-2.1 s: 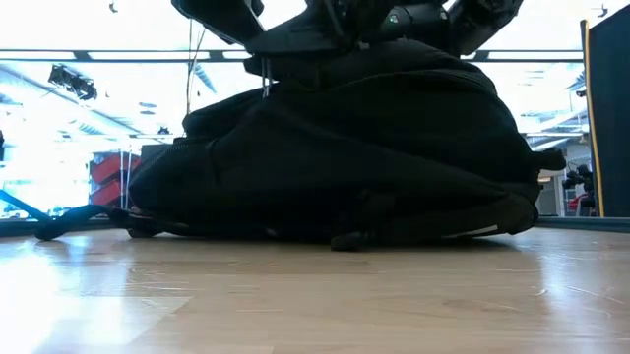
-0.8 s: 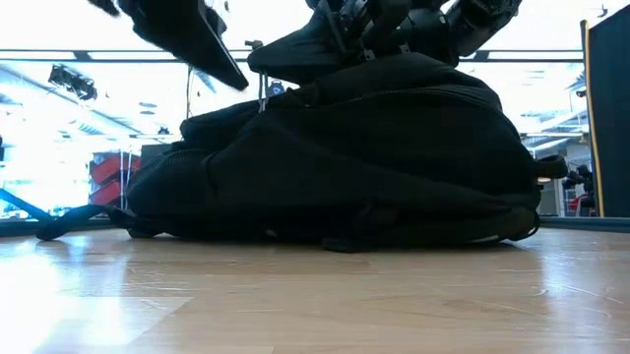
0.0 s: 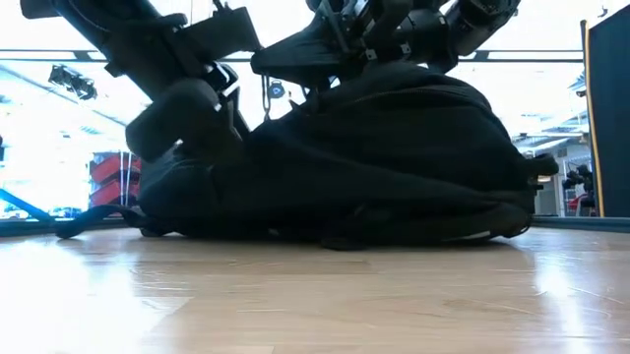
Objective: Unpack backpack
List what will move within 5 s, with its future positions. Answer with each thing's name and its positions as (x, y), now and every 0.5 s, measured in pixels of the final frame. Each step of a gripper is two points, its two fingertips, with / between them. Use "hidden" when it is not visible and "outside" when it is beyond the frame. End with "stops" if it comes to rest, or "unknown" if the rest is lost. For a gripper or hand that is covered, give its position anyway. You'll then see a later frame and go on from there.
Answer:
black backpack: (346, 165) (337, 169) (325, 175) (321, 179) (344, 173) (351, 169) (342, 174) (337, 178) (335, 179) (333, 177) (338, 169)
robot's left gripper: (261, 163)/(260, 178) (249, 177)/(249, 177) (254, 173)/(254, 173) (264, 160)/(264, 160) (273, 158)/(273, 158) (287, 150)/(287, 150) (308, 161)/(308, 161) (311, 167)/(311, 167) (305, 173)/(305, 173) (291, 175)/(291, 175) (289, 162)/(289, 162)
robot's right gripper: (252, 53)/(252, 53) (294, 23)/(294, 23) (329, 40)/(329, 41) (370, 99)/(369, 100) outside (440, 155)/(438, 162) (348, 112)/(350, 132) (337, 104)/(342, 134) (340, 114)/(341, 116) (369, 136)/(369, 136) (396, 103)/(396, 103)

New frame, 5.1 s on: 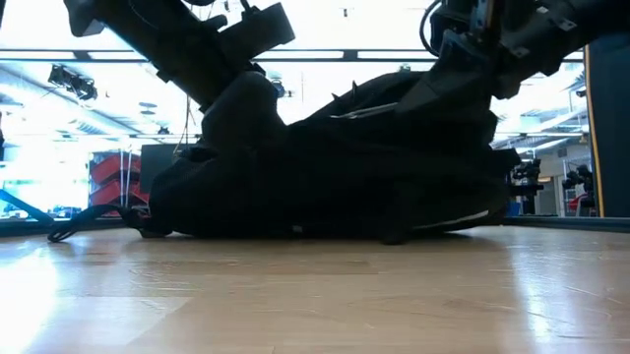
black backpack: (340, 167) (349, 159) (352, 160) (354, 163) (354, 164) (350, 163) (368, 175) (377, 174) (381, 170) (380, 169) (363, 170)
robot's left gripper: (291, 161)/(291, 161) (301, 155)/(301, 155) (316, 140)/(317, 142) (329, 66)/(340, 69) (328, 116)/(344, 139) (345, 124)/(346, 125) (286, 117)/(286, 117) (277, 79)/(277, 79) (404, 77)/(422, 85) (396, 106)/(422, 126) (397, 139)/(398, 139)
robot's right gripper: (404, 111)/(404, 111) (421, 75)/(421, 75) (415, 78)/(415, 78) (410, 70)/(410, 70) (409, 63)/(409, 63) (424, 36)/(424, 36) (487, 84)/(487, 84) (459, 52)/(459, 52) (414, 48)/(414, 48) (413, 46)/(413, 46) (433, 43)/(433, 43)

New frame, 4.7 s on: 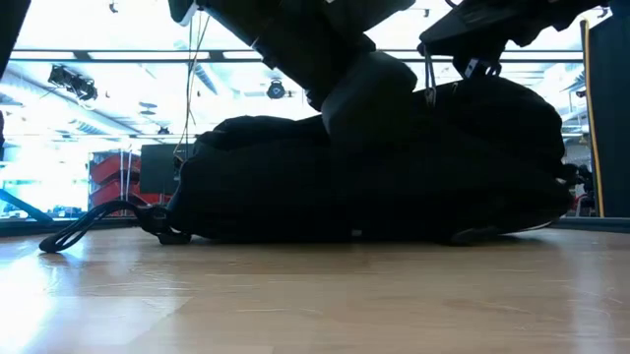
black backpack: (380, 169) (352, 171) (293, 182) (266, 174) (270, 175) (270, 175) (270, 175) (270, 175) (271, 174) (269, 172) (239, 174)
robot's left gripper: (397, 124)/(412, 139) (366, 152)/(366, 152) (309, 174)/(309, 174) (318, 146)/(318, 146) (322, 147)/(322, 147) (324, 145)/(324, 145) (324, 145)/(324, 145) (324, 145)/(324, 145) (324, 145)/(324, 145) (319, 141)/(319, 141) (252, 168)/(252, 168)
robot's right gripper: (420, 41)/(420, 41) (470, 77)/(470, 77) (546, 168)/(546, 168) (497, 64)/(496, 65) (453, 146)/(434, 130) (420, 136)/(404, 106) (392, 142)/(385, 116) (393, 131)/(389, 116) (397, 118)/(396, 114) (420, 97)/(420, 97) (438, 68)/(438, 68)

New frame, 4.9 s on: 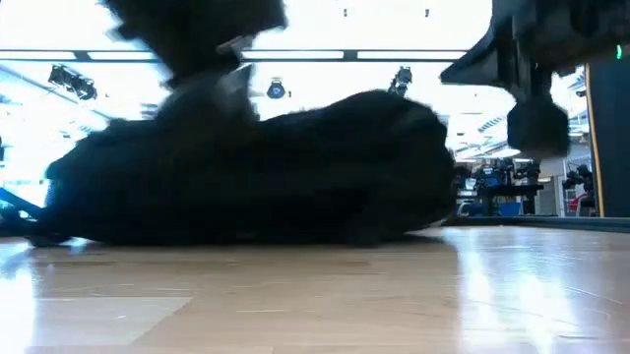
black backpack: (256, 174) (190, 174) (208, 171) (232, 169) (230, 172) (228, 176) (226, 177) (226, 176) (229, 181) (223, 182) (204, 176)
robot's left gripper: (278, 154)/(278, 154) (245, 151)/(245, 151) (285, 139)/(285, 140) (298, 134)/(299, 135) (295, 100)/(298, 111) (315, 55)/(322, 56) (309, 104)/(321, 116) (297, 134)/(306, 149) (318, 169)/(330, 187) (323, 190)/(332, 211) (294, 162)/(294, 162)
robot's right gripper: (434, 82)/(434, 82) (421, 35)/(421, 35) (389, 131)/(384, 133) (351, 124)/(351, 143) (353, 137)/(353, 138) (346, 130)/(346, 130) (360, 106)/(360, 106) (368, 94)/(368, 94) (413, 124)/(413, 124) (420, 146)/(420, 146) (424, 188)/(424, 188)

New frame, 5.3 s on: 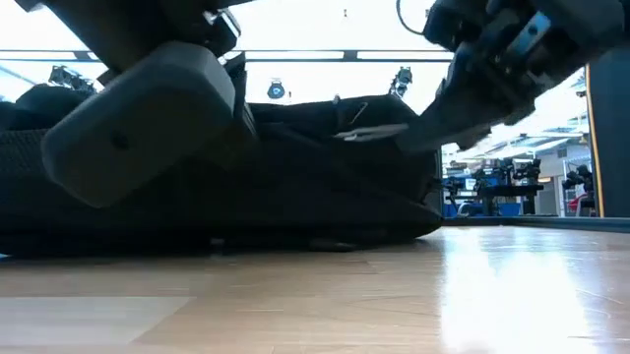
black backpack: (192, 173) (192, 168) (192, 162) (192, 157) (192, 165) (187, 173) stops
robot's left gripper: (255, 182)/(255, 182) (240, 181)/(240, 181) (288, 108)/(289, 112) (360, 74)/(377, 81) (351, 110)/(369, 119) (336, 141)/(346, 149) (356, 135)/(356, 135) (313, 136)/(313, 136) (370, 87)/(374, 90) (361, 135)/(382, 149) (356, 108)/(377, 120)
robot's right gripper: (399, 152)/(399, 152) (417, 133)/(417, 133) (406, 108)/(406, 108) (406, 105)/(406, 105) (406, 104)/(406, 104) (406, 104)/(406, 104) (404, 107)/(404, 107) (416, 130)/(416, 130) (416, 125)/(416, 125) stops

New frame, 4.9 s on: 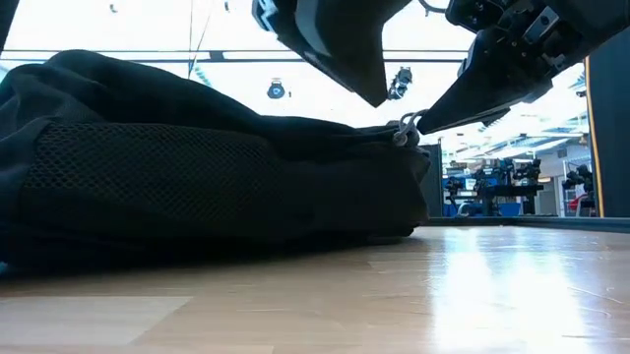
black backpack: (187, 169) (177, 174) (177, 174) (177, 179) (162, 167) (162, 159) (166, 159) (169, 158) (179, 160) (212, 167) (231, 159)
robot's left gripper: (356, 91)/(378, 103) (348, 147)/(369, 159) (357, 161)/(361, 163) (288, 175)/(288, 175) (274, 146)/(274, 146) outside (339, 121)/(365, 129) (338, 157)/(363, 170) (351, 154)/(377, 166) (358, 168)/(358, 168) (237, 154)/(237, 154)
robot's right gripper: (418, 125)/(418, 125) (418, 125)/(418, 125) (418, 126)/(418, 126) (422, 128)/(422, 128) (422, 107)/(422, 107) (420, 103)/(420, 103) (421, 100)/(421, 100) (430, 47)/(430, 47) (445, 6)/(445, 6) (468, 8)/(468, 8) (474, 49)/(474, 49)

